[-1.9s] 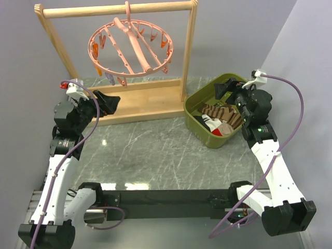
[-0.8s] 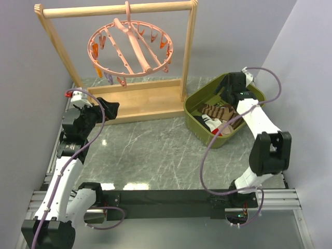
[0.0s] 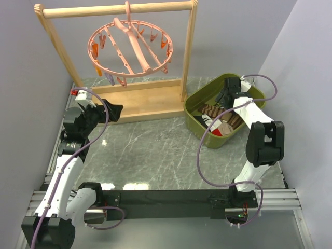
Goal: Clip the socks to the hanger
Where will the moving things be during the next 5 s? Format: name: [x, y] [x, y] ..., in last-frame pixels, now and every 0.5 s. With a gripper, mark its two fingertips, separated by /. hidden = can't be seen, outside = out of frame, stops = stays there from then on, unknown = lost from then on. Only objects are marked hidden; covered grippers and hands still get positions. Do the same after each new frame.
robot's left gripper: [106, 106]/[121, 105] [113, 95]/[128, 100] [121, 83]/[135, 83] [119, 80]/[132, 78] [120, 80]/[132, 77] [127, 77]/[131, 77] [127, 77]/[131, 77] [130, 79]/[134, 79] stops
robot's right gripper: [220, 102]/[232, 110] [218, 96]/[230, 104] [218, 84]/[231, 89] [217, 85]/[231, 89] [217, 86]/[231, 90] [217, 87]/[231, 91] [220, 93]/[231, 101] [222, 101]/[231, 109] [225, 101]/[234, 108] [226, 106]/[228, 107] [227, 97]/[227, 97]

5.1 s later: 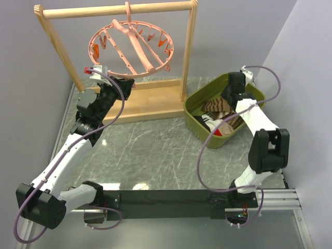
brown striped sock: [218, 106] [213, 107] [220, 110] [223, 114] [227, 99] [210, 108] [214, 116] [217, 116] [218, 116] [218, 117] [221, 114]
robot's right gripper: [226, 94]/[226, 94] [211, 95]/[211, 95] [226, 95]/[226, 95] [230, 109]/[230, 109] [233, 87]/[233, 87] [217, 91]/[217, 91] [220, 106]/[220, 106] [231, 112]/[232, 112] [215, 97]/[225, 99] [212, 115]/[221, 116] [218, 114]/[218, 114]

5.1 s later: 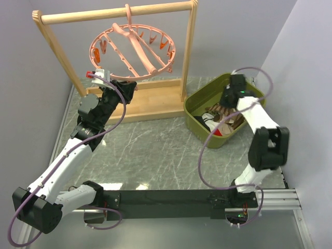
brown striped sock: [222, 113] [211, 107] [205, 109] [205, 116] [203, 118] [201, 117] [202, 120] [201, 121] [201, 123] [202, 126] [205, 126]
robot's left gripper: [131, 81]/[135, 82] [132, 81]/[136, 82] [135, 82]/[139, 83] [136, 83]/[140, 84] [136, 83]/[140, 84] [137, 85]/[141, 85] [138, 85]/[142, 86] stops
robot's right gripper: [222, 105]/[222, 105] [213, 96]/[213, 96] [205, 96]/[205, 96] [201, 111]/[201, 111] [196, 116]/[196, 116] [198, 111]/[198, 111] [202, 115]/[202, 115] [201, 119]/[201, 119] [203, 121]/[203, 121] [205, 128]/[205, 128] [204, 129]/[212, 128]

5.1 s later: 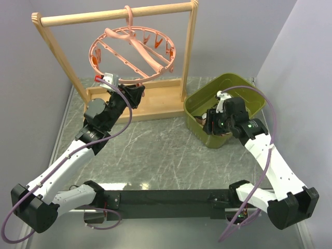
brown striped sock: [206, 126] [209, 125] [209, 126] [209, 123] [205, 110] [189, 103] [173, 98] [163, 103] [161, 100] stops
robot's left gripper: [140, 85]/[144, 86] [140, 85]/[144, 86] [139, 85]/[143, 86] [139, 85]/[143, 86] [139, 85]/[143, 86] [142, 84]/[145, 85] [144, 82]/[147, 82] [144, 81]/[147, 81] stops
robot's right gripper: [203, 129]/[212, 128] [201, 119]/[211, 119] [197, 121]/[208, 122] [201, 127]/[201, 127] [208, 95]/[208, 95] [191, 94]/[191, 94] [174, 87]/[174, 87] [167, 86]/[167, 86] [163, 86]/[163, 86] stops

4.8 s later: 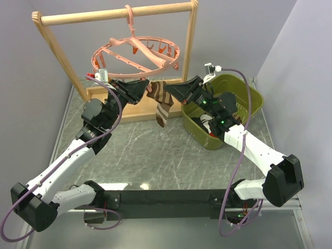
pink round clip hanger: [135, 56] [136, 56] [137, 57] [138, 56] [138, 55] [132, 52] [131, 51] [132, 50] [132, 49] [139, 45] [137, 47]
brown striped sock: [162, 100] [162, 99] [162, 98] [162, 98] [161, 98] [158, 105] [150, 108] [145, 111] [139, 107] [145, 103] [149, 109]
purple clothespin: hidden hidden hidden hidden hidden hidden hidden [120, 84] hidden [136, 95] [137, 94]
robot's left gripper: [145, 80]/[148, 80] [145, 79]/[148, 79] [146, 79]/[148, 79] [147, 79]/[149, 79] [145, 80]/[152, 80] [138, 86]/[148, 83] [126, 88]/[139, 84] [116, 86]/[132, 84] [110, 94]/[126, 90] [113, 73]/[129, 65] [108, 79]/[123, 69]
robot's right gripper: [164, 85]/[164, 85] [165, 85]/[165, 85] [165, 83]/[165, 83] [164, 82]/[164, 82] [163, 83]/[163, 83] [162, 93]/[163, 92] [173, 89]/[186, 89] [209, 86]/[224, 92] [221, 95]/[234, 103] [231, 93]/[242, 99] [234, 113]/[244, 116]

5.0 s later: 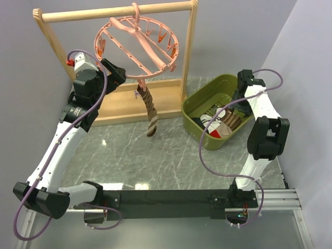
pink round clip hanger: [136, 47] [129, 51] [118, 52] [113, 56] [113, 54] [114, 51] [118, 49] stops
brown striped sock: [149, 109] [133, 106] [138, 114] [127, 111] [121, 113] [115, 114] [109, 105] [108, 103] [107, 102] [108, 105] [112, 103]
brown striped sock: [230, 118] [232, 120] [232, 120] [231, 120] [221, 108] [210, 95] [202, 83] [200, 87] [198, 92] [201, 94] [201, 95]
robot's left gripper: [108, 80]/[123, 70] [97, 88]/[111, 77] [93, 88]/[109, 79] [86, 88]/[104, 81] [103, 96]/[120, 95] [137, 84]/[151, 89] [168, 87]/[178, 82] [184, 90]/[192, 82] [196, 83]/[201, 74] [198, 85]/[204, 76] [201, 87]/[206, 79]
robot's right gripper: [234, 114]/[244, 117] [233, 118]/[242, 120] [233, 117]/[240, 117] [236, 120]/[236, 120] [234, 84]/[234, 84] [216, 81]/[216, 81] [209, 74]/[209, 74] [206, 79]/[206, 79] [204, 82]/[204, 82] [205, 84]/[205, 84] [204, 86]/[204, 86]

